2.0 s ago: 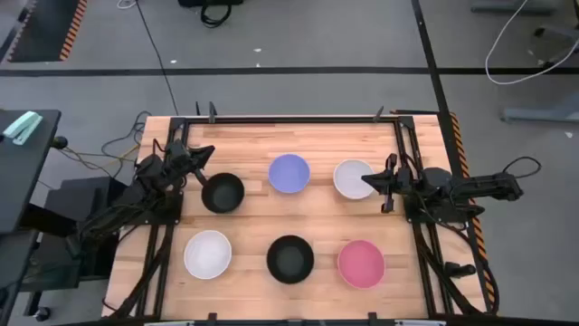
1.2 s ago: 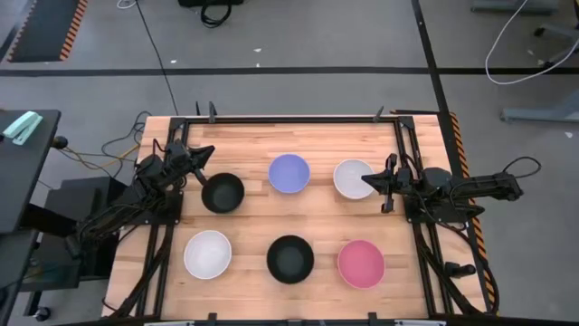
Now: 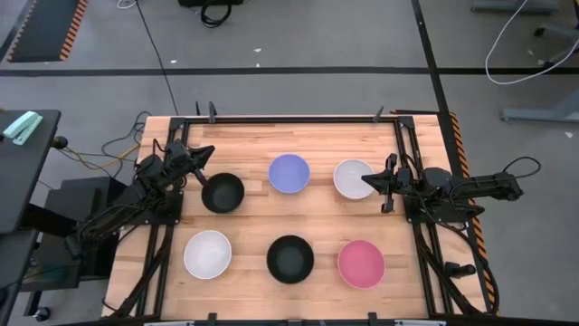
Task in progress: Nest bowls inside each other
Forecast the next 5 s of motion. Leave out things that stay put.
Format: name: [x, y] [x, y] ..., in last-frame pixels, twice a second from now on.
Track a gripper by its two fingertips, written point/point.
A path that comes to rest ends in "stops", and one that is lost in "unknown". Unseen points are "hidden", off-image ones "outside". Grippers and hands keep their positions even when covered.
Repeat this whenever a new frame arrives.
robot's right gripper: [361, 178]/[361, 177] [361, 178]/[361, 177] [361, 177]/[361, 176] [364, 173]/[364, 172] [364, 173]/[364, 172] [375, 151]/[375, 150] [368, 139]/[371, 136] [365, 143]/[371, 138] [366, 164]/[370, 160] [370, 173]/[374, 169] [366, 172]/[370, 169]

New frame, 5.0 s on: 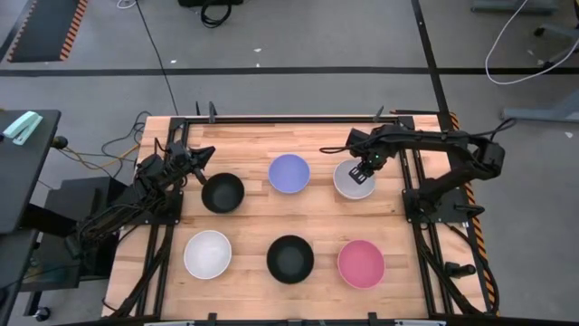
white bowl: [355, 179] [353, 177] [352, 175] [330, 161] [307, 151] [295, 164] [301, 175] [302, 177] stops
lavender blue bowl: [289, 173] [289, 173] [289, 173] [289, 173] [289, 173] [291, 174] [299, 178] [300, 179] stops
robot's right gripper: [366, 172]/[370, 169] [364, 172]/[366, 171] [362, 162]/[362, 161] [340, 144]/[340, 144] [317, 138]/[317, 138] [303, 154]/[303, 154] [312, 161]/[312, 161] [311, 164]/[311, 163] [309, 168]/[311, 166] [310, 160]/[311, 157] [308, 163]/[308, 163]

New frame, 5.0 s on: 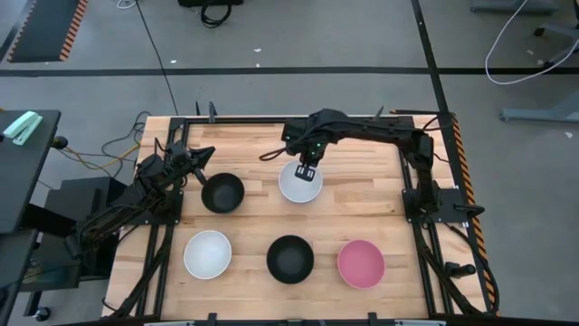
black bowl: [223, 193] [223, 193] [223, 193] [223, 193] [223, 193] [223, 193] [223, 193] [223, 193] [222, 191] [232, 182] [244, 169]
robot's left gripper: [215, 148]/[215, 149] [215, 148]/[216, 149] [215, 148]/[216, 150] [214, 156]/[215, 157] [212, 166]/[213, 167] [207, 177]/[209, 178] [206, 177]/[211, 180] [209, 178]/[214, 182] [216, 177]/[219, 180] [223, 172]/[223, 172] [233, 156]/[233, 156]
robot's right gripper: [308, 163]/[308, 163] [316, 162]/[316, 162] [313, 162]/[313, 161] [321, 159]/[321, 158] [325, 150]/[325, 149] [332, 165]/[332, 164] [336, 173]/[338, 168] stops

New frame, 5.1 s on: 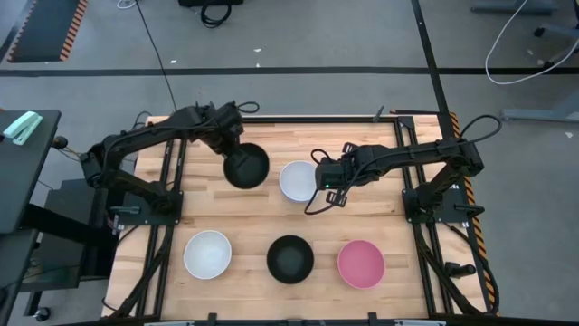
black bowl: [246, 166] [267, 164] [286, 165] [295, 173] [295, 179] stops
robot's left gripper: [237, 153]/[237, 153] [255, 149]/[255, 149] [282, 149]/[282, 149] [288, 160]/[288, 160] [290, 167]/[290, 167] [288, 169]/[289, 169] [285, 169]/[287, 172] [285, 163]/[289, 168] [284, 154]/[289, 160] [272, 137]/[277, 144] [267, 129]/[271, 134]
robot's right gripper: [336, 178]/[338, 173] [353, 179]/[355, 175] [362, 180]/[364, 176] [362, 184]/[365, 180] [358, 184]/[360, 180] [357, 184]/[359, 180] [357, 184]/[359, 180] [357, 184]/[359, 180] [355, 184]/[357, 180] [337, 171]/[338, 168] [319, 155]/[319, 155]

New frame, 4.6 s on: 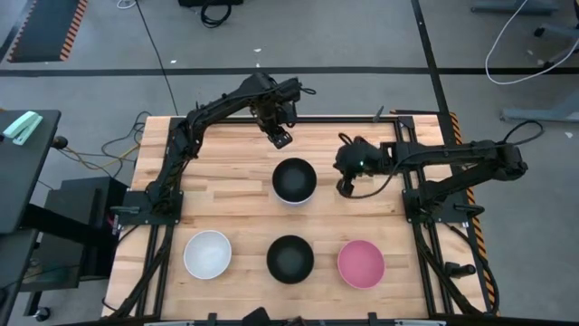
robot's left gripper: [272, 136]/[276, 143] [267, 129]/[270, 134] [267, 128]/[270, 133] [268, 130]/[271, 135] [262, 122]/[265, 126] [259, 118]/[262, 122] [257, 117]/[261, 121] [258, 118]/[261, 121] [270, 134]/[273, 138] [275, 140]/[277, 145] [276, 143]/[278, 149]
robot's right gripper: [333, 166]/[334, 165] [314, 156]/[314, 156] [300, 161]/[300, 161] [289, 164]/[289, 164] [279, 175]/[279, 175] [275, 176]/[275, 176] [269, 182]/[269, 182] [285, 179]/[285, 179] [314, 185]/[314, 184] [341, 186]/[342, 185] [351, 191]/[351, 190]

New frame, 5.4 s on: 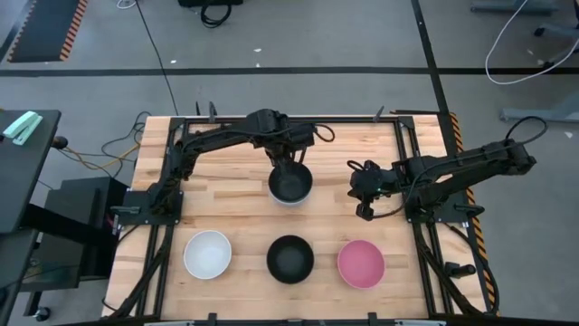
robot's left gripper: [279, 150]/[281, 156] [282, 136]/[284, 142] [277, 150]/[278, 154] [253, 155]/[255, 159] [222, 177]/[224, 180] [212, 202]/[214, 206] [205, 223]/[207, 226] [195, 226]/[199, 230] [193, 228]/[198, 234] stops
robot's right gripper: [348, 195]/[349, 194] [344, 194]/[344, 193] [343, 194]/[343, 193] [343, 194]/[343, 193] [347, 198]/[347, 197] [356, 212]/[356, 211] [359, 220]/[360, 219] stops

